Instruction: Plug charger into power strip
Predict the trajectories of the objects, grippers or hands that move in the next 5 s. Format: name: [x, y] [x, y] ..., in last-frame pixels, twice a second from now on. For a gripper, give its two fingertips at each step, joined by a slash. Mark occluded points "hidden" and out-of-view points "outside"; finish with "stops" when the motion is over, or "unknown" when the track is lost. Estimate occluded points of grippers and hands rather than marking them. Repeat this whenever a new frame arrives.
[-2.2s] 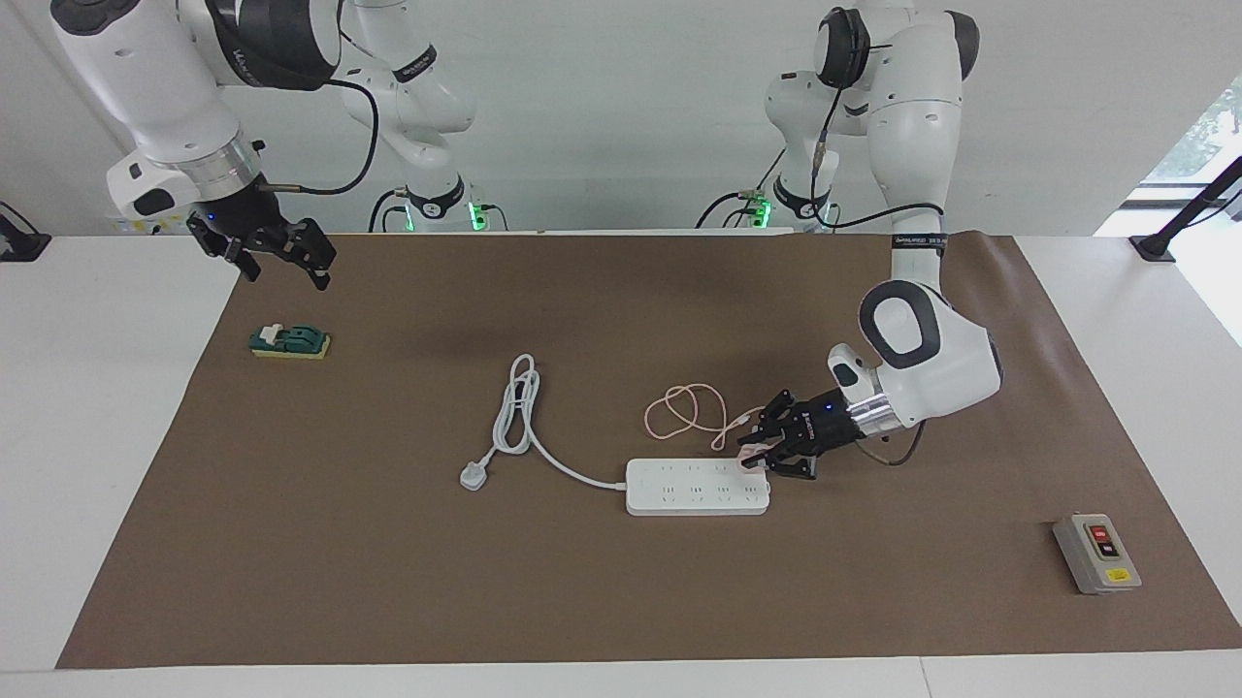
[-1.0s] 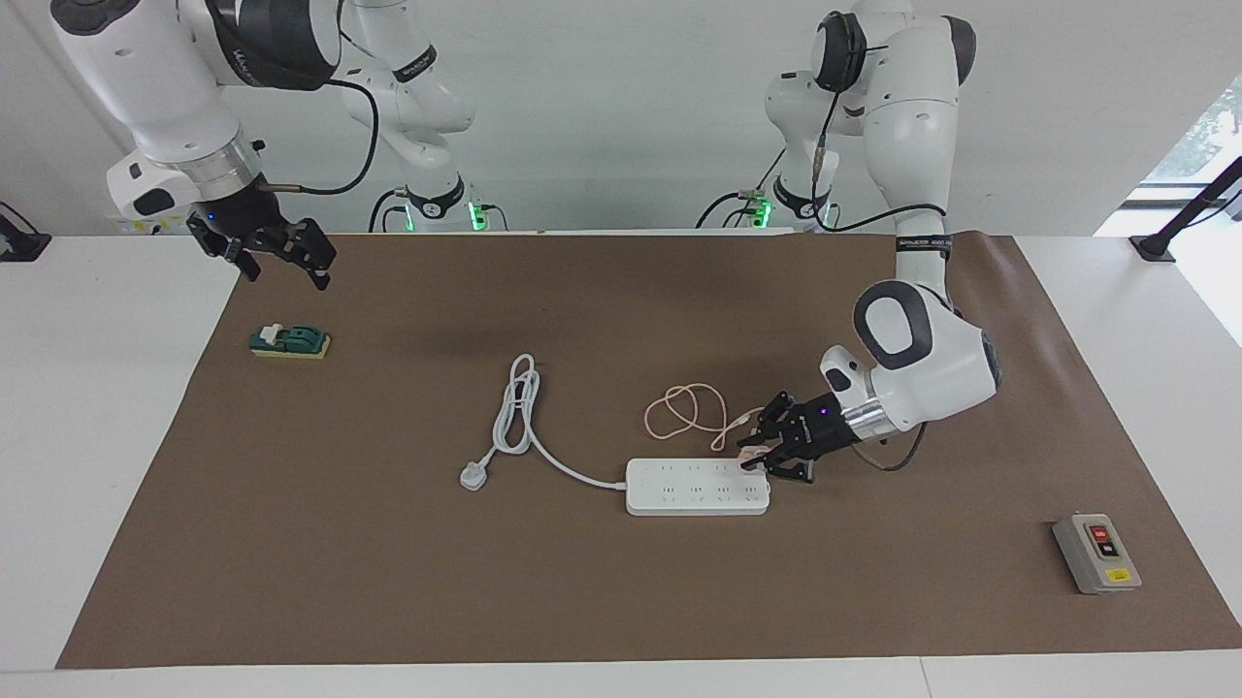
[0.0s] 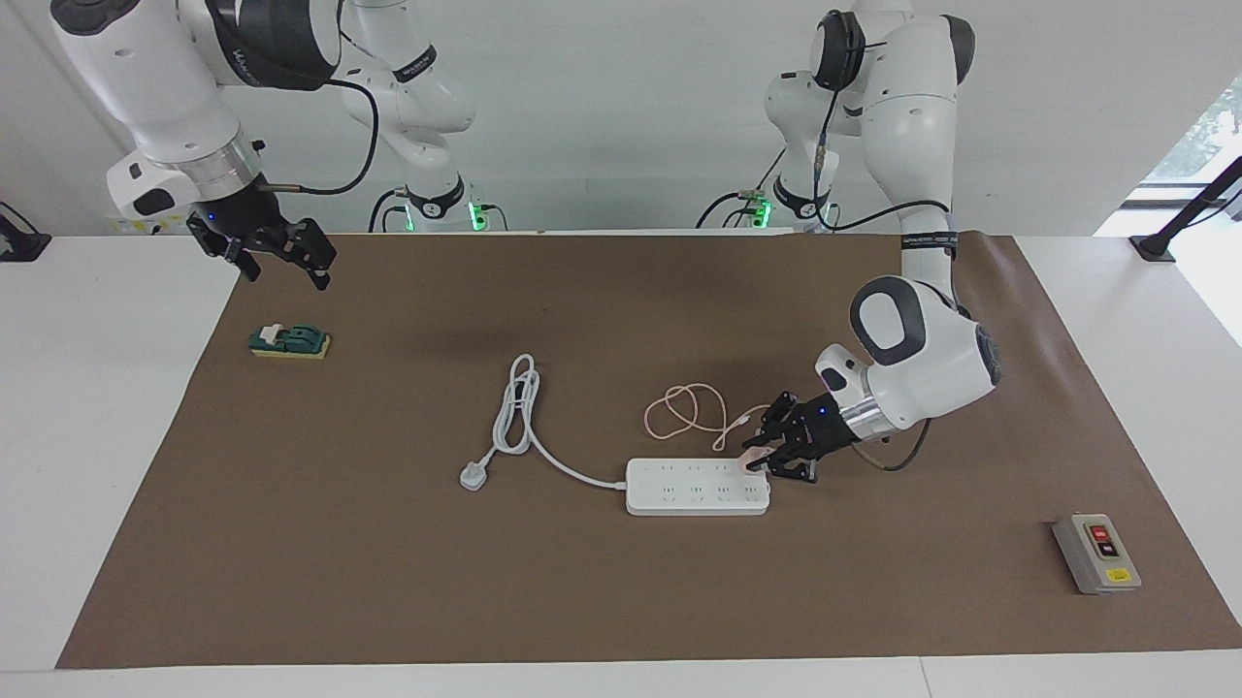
robot's left gripper: [746, 450]/[749, 469] [744, 451]/[747, 469] [740, 452]/[742, 470] [740, 452]/[742, 470] [753, 433]/[766, 479] [729, 332]/[766, 388] [839, 298]/[888, 328] [919, 316]/[974, 304] [934, 295]/[987, 279] [934, 297]/[988, 282] [942, 291]/[999, 283]

